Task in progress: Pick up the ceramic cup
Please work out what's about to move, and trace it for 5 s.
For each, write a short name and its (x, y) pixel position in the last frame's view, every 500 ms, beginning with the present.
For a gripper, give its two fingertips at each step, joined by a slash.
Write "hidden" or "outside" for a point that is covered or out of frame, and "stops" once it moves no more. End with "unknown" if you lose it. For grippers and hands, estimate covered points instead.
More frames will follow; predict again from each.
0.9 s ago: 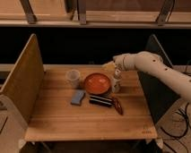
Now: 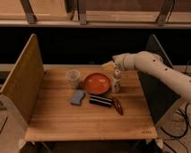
robot's right gripper: (101, 68)/(111, 59) (101, 68)/(111, 59) (101, 68)/(111, 59) (100, 69)/(110, 60) (83, 75)/(88, 63) (80, 75)/(84, 62) (81, 69)/(85, 56) (76, 71)/(78, 59) (72, 73)/(74, 62) (71, 75)/(73, 64) (69, 78)/(71, 68)

